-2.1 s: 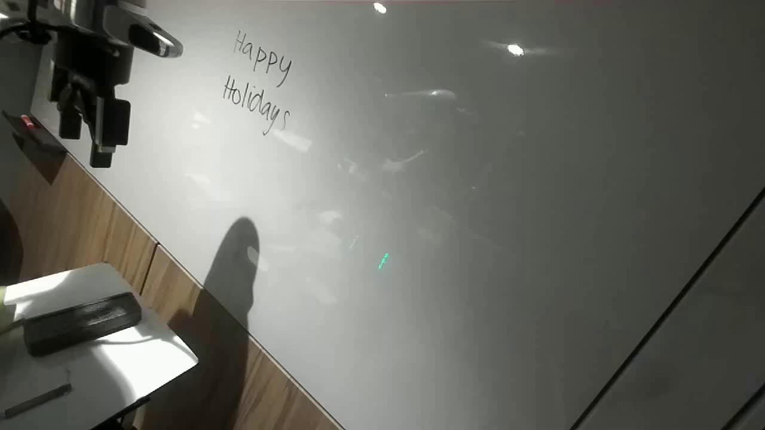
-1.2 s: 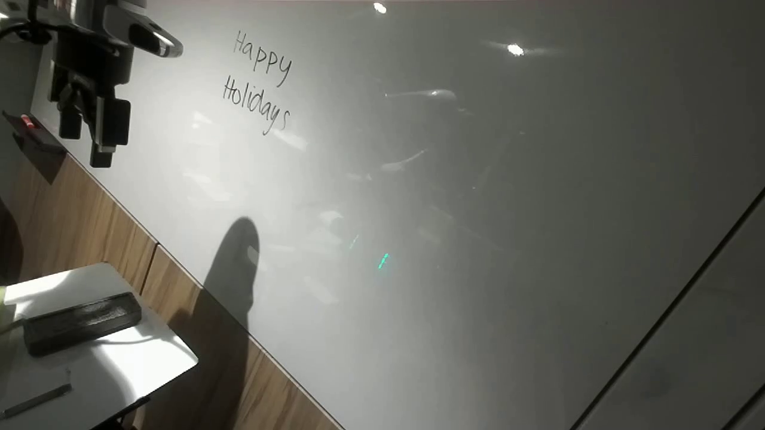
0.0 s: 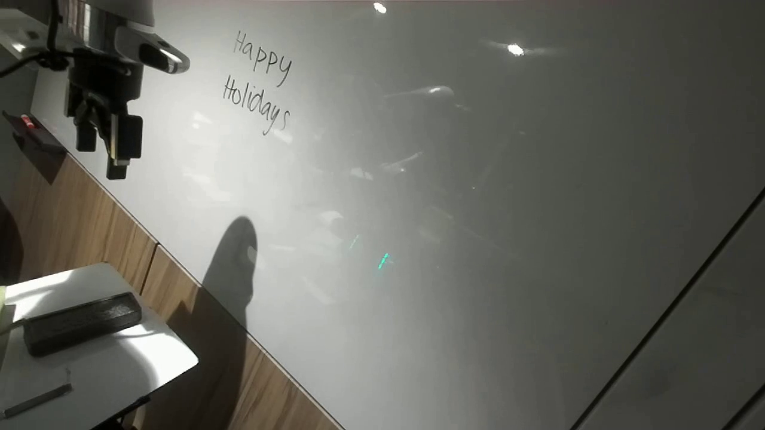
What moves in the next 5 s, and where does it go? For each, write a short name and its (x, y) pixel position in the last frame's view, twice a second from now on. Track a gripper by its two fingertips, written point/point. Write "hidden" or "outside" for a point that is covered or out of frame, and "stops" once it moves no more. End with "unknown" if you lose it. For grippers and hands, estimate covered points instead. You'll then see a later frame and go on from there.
black whiteboard eraser: (82, 324) (82, 324) (82, 324) (82, 324) (82, 324) (85, 317) (93, 303) (102, 299) stops
gripper: (110, 177)/(80, 152) (140, 223)/(118, 200) (131, 258)/(111, 234) (92, 316)/(75, 285) (55, 358)/(37, 323) (52, 342)/(31, 316) (62, 330)/(43, 311) (79, 326)/(57, 309) (82, 321)/(59, 305) (92, 319)/(56, 295) (131, 278)/(105, 253)

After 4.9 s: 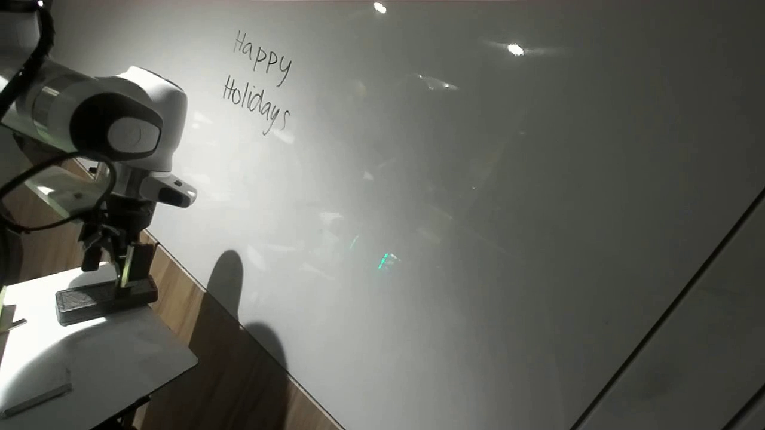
gripper: (115, 298)/(85, 273) (169, 242)/(144, 218) (179, 245)/(154, 221) (178, 236)/(153, 212) (171, 242)/(147, 218) (148, 259)/(126, 237) (132, 286)/(111, 264) (97, 324)/(79, 296) (94, 324)/(72, 297) (110, 325)/(86, 299) (99, 311)/(71, 287)

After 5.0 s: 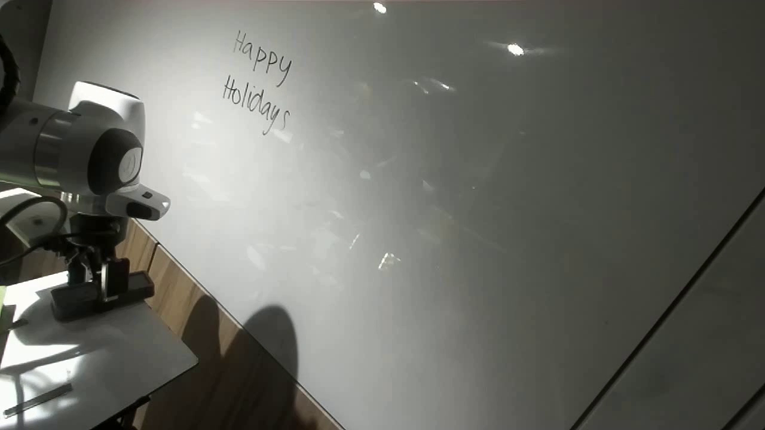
black whiteboard eraser: (102, 295) (99, 293) (98, 291) (98, 291) (111, 281) (136, 262) (174, 212) (193, 141) (199, 70) (187, 47) (183, 50)
gripper: (99, 311)/(71, 287) (104, 299)/(75, 276) (119, 294)/(90, 271) (116, 295)/(96, 279) (115, 293)/(99, 281) (149, 264)/(132, 253) (188, 213)/(172, 202) (207, 143)/(192, 133) (212, 64)/(195, 55) (185, 41)/(168, 31) (207, 51)/(192, 43)

